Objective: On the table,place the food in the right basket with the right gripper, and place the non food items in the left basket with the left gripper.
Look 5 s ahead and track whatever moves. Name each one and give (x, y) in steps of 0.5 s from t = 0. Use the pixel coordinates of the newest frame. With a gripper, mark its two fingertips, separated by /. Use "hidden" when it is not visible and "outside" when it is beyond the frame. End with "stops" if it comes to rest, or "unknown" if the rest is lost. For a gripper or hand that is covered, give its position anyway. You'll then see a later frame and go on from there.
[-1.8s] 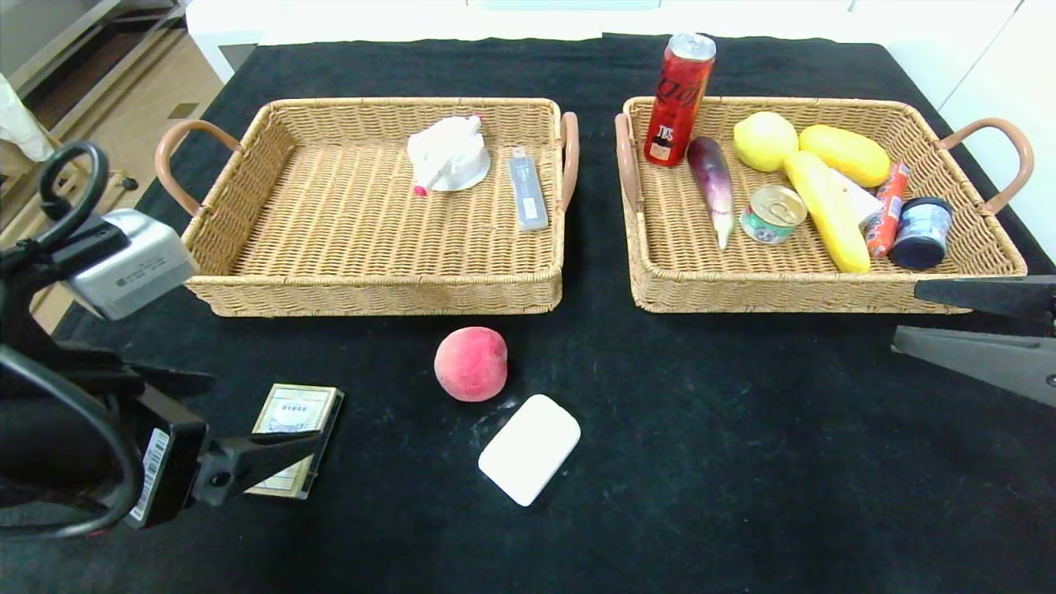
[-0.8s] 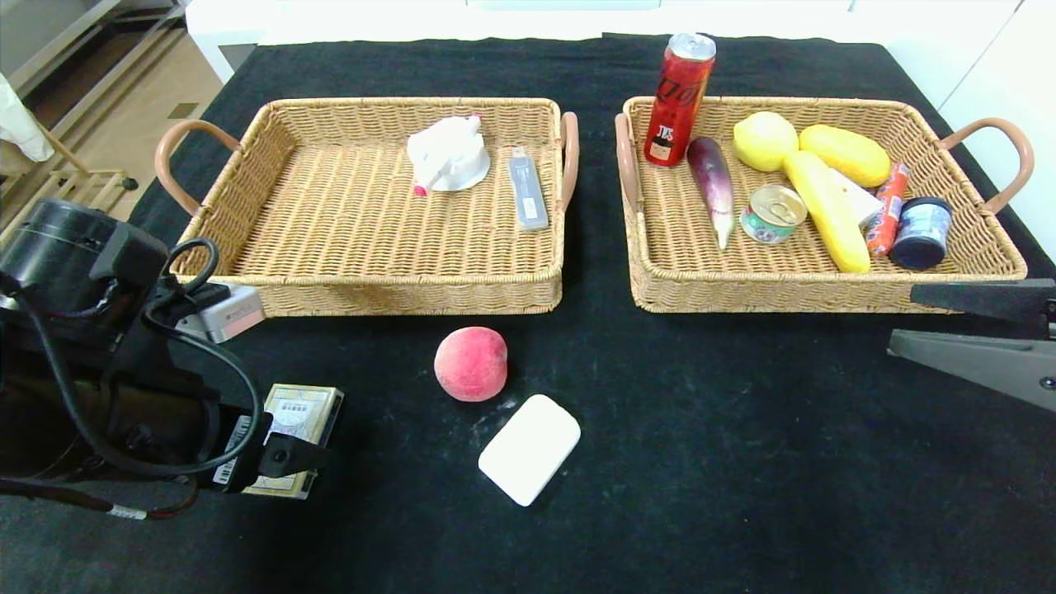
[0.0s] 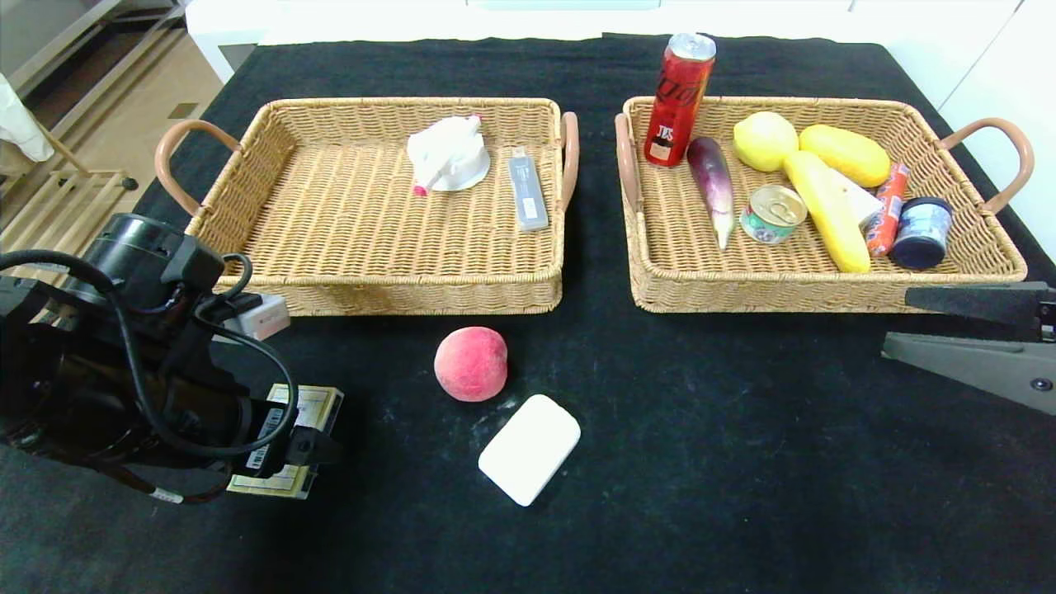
gold card box: (289, 441) (290, 441) (292, 441) (291, 441) (288, 434) (277, 396) (268, 303) (278, 240) (301, 196) (324, 153) (334, 143)
left gripper: (343, 450)/(241, 419) (337, 448)/(252, 423) (331, 446)/(263, 426) (328, 445)/(267, 427) (326, 440)/(265, 422) (319, 404)/(256, 386) (315, 312)/(250, 294) (325, 250)/(262, 232) (344, 206)/(285, 191) (363, 163)/(309, 149) (372, 154)/(320, 141)

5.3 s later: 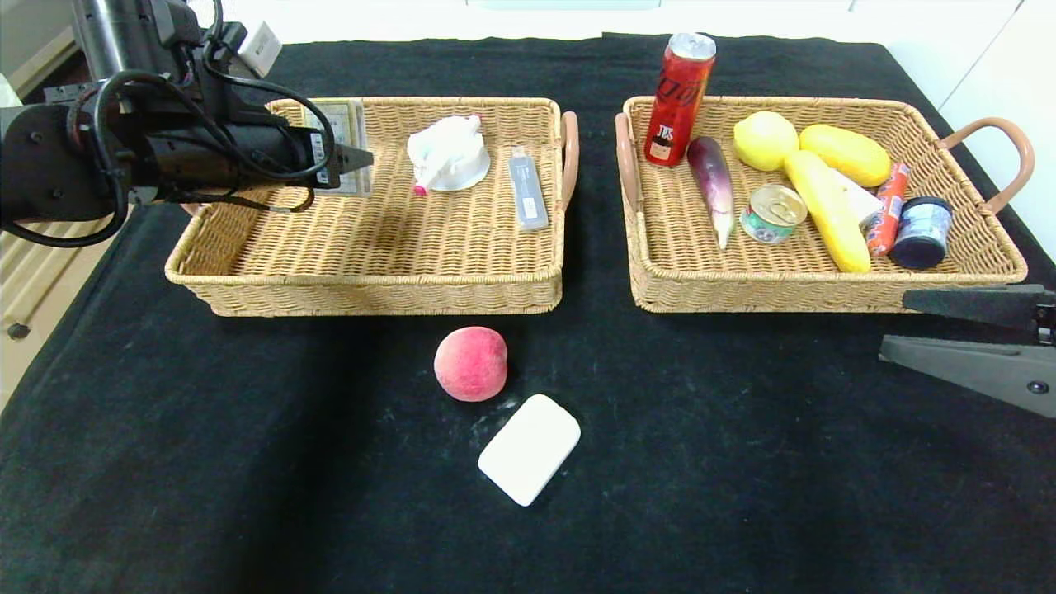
gold card box: (337, 147) (379, 167) (386, 167) (386, 167) (386, 167) (386, 167) hidden hidden (386, 167) stops
left gripper: (375, 158)/(322, 145) (379, 159)/(299, 134) (387, 166)/(300, 138) (401, 194)/(307, 160) (423, 249)/(323, 212) (458, 314)/(355, 281) (498, 350)/(397, 327) (515, 364)/(417, 345) (523, 375)/(427, 356) (522, 376)/(429, 358) (500, 371)/(434, 356)

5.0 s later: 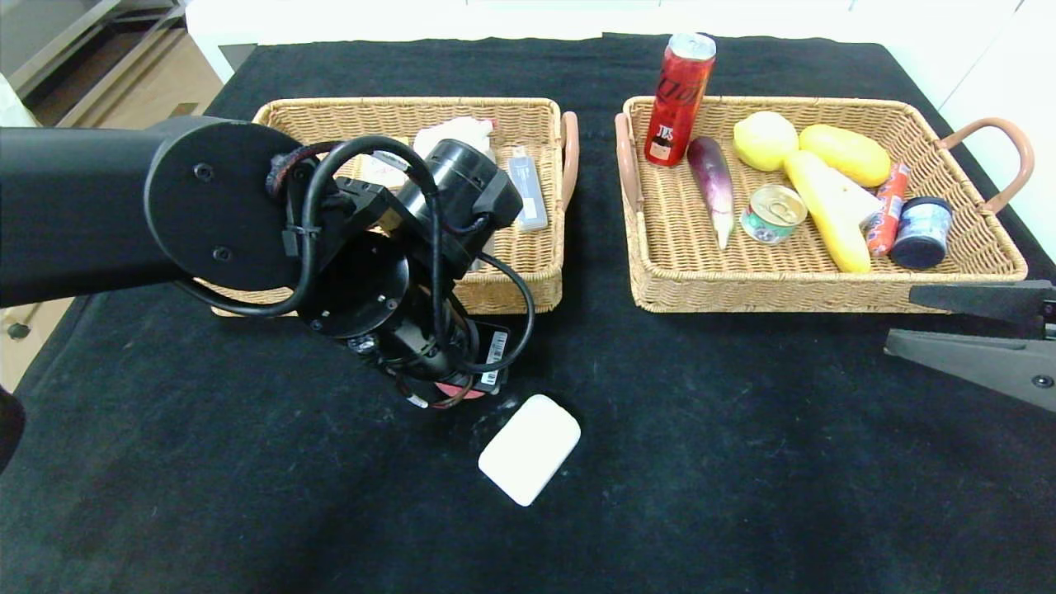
pink peach: (465, 361) (462, 358) (498, 318) (548, 267) (633, 196) (680, 167) (683, 179) (690, 193) (701, 225) (675, 226) (673, 225)
left gripper: (500, 371)/(434, 356) (498, 368)/(431, 353) (537, 324)/(468, 311) (590, 269)/(519, 259) (677, 197)/(607, 189) (725, 174)/(658, 164) (729, 192)/(662, 178) (732, 204)/(660, 186) (737, 203)/(647, 183) (734, 196)/(641, 180) (697, 216)/(602, 195)

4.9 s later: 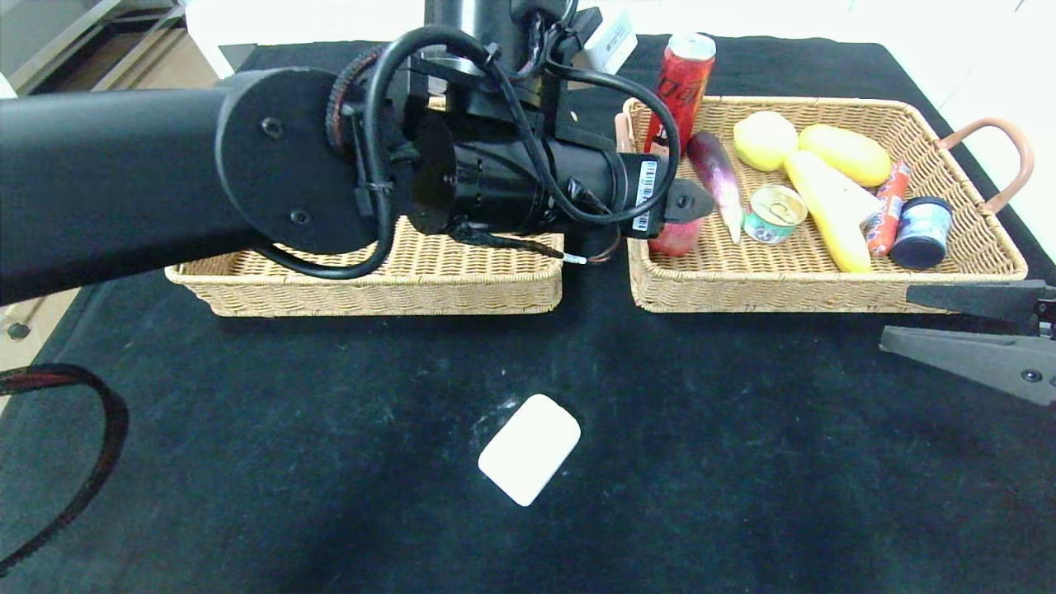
left gripper: (714, 203)/(620, 185) (649, 253)/(552, 225) (593, 355)/(499, 313) (570, 410)/(482, 360) (559, 453)/(474, 394) (568, 475)/(484, 410) (572, 490)/(488, 421) (570, 494)/(488, 424) (554, 477)/(499, 430) stops

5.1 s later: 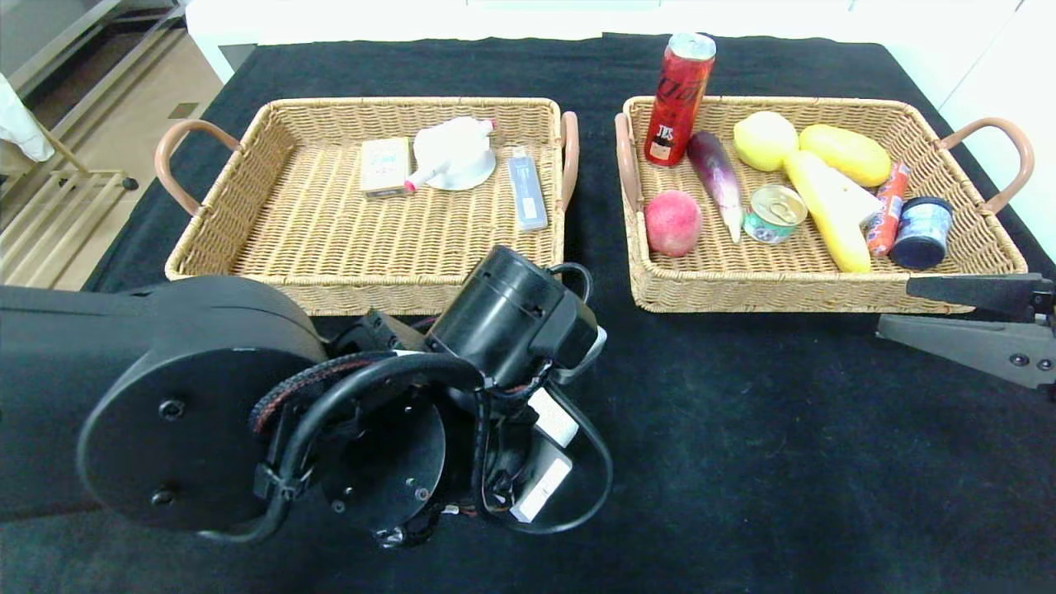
white soap bar: (528, 444) (503, 370) (472, 280) (439, 195) (385, 168) (355, 159) (355, 167) (368, 195) stops
white marker with pink ends: (450, 155) (450, 155) (450, 155) (450, 155) (450, 155) (450, 155) (449, 152) (437, 128) (437, 146) stops
left gripper: (551, 470)/(502, 426) (530, 392)/(477, 354) (503, 297)/(445, 267) (475, 206)/(412, 185) (422, 175)/(362, 157) (391, 164)/(333, 147) (392, 167)/(329, 149) (398, 171)/(312, 140) (402, 206)/(310, 168) (350, 262)/(247, 220) (220, 351)/(106, 305)
right gripper: (876, 328)/(906, 287) (876, 328)/(906, 287) (876, 328)/(906, 287) (876, 328)/(906, 287) (876, 328)/(906, 287) (876, 328)/(906, 287) (876, 328)/(906, 287) (876, 328)/(906, 287) (872, 327)/(903, 289) (873, 314)/(913, 286) (924, 316)/(978, 294)

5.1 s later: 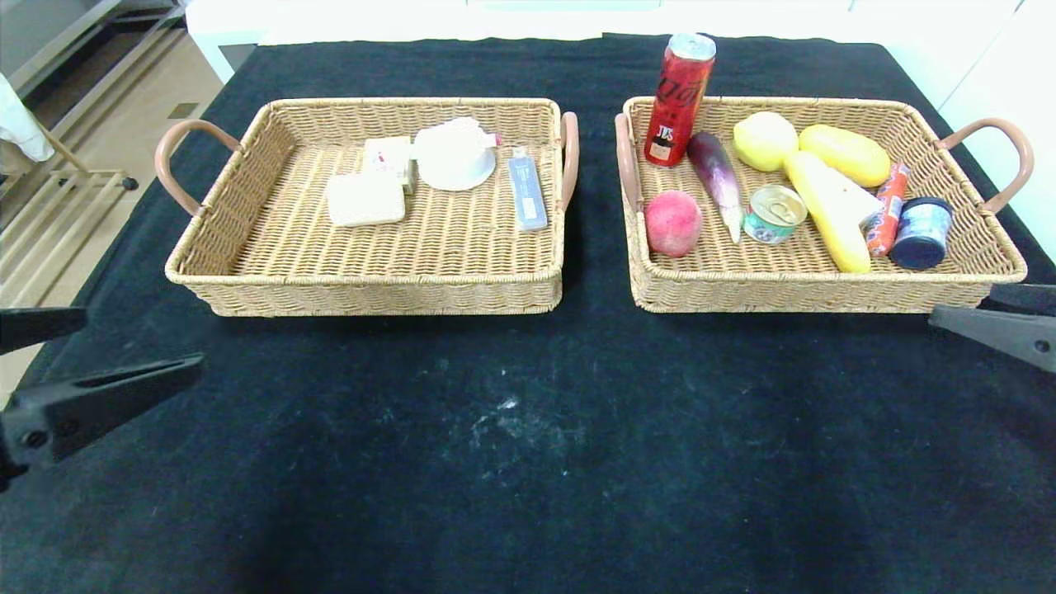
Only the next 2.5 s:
left gripper: (203, 363)/(87, 317) (86, 445)/(0, 396) outside outside outside outside
right gripper: (931, 317)/(987, 295) (987, 355)/(1044, 318) outside outside outside outside

